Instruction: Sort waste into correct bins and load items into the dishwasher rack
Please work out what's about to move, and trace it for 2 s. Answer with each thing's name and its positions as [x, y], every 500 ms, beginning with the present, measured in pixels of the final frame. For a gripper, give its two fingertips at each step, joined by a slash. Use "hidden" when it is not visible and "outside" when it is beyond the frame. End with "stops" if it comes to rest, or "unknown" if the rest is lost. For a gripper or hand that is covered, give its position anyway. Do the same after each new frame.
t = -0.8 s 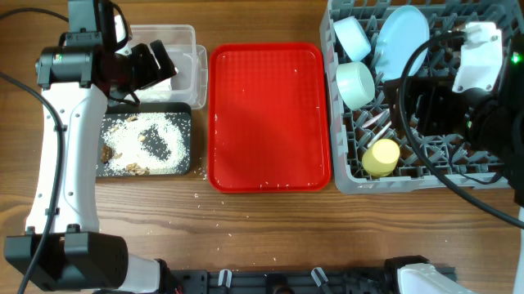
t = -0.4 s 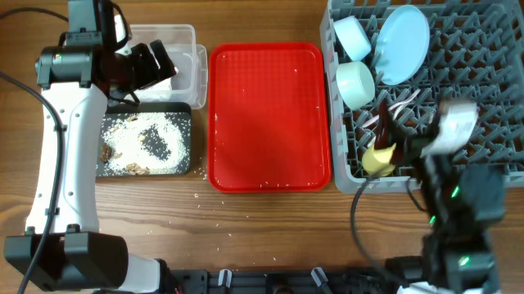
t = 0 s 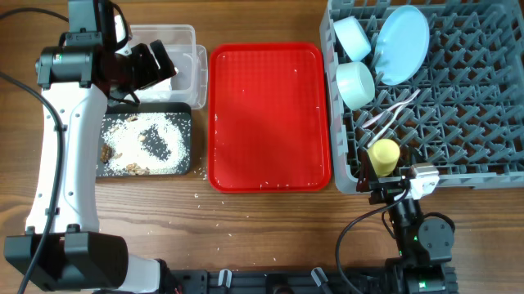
robot's left gripper: [132, 85]/[172, 66] [122, 90]/[163, 72] [138, 146]/[179, 145] [142, 156]/[183, 157] [142, 156]/[183, 157]

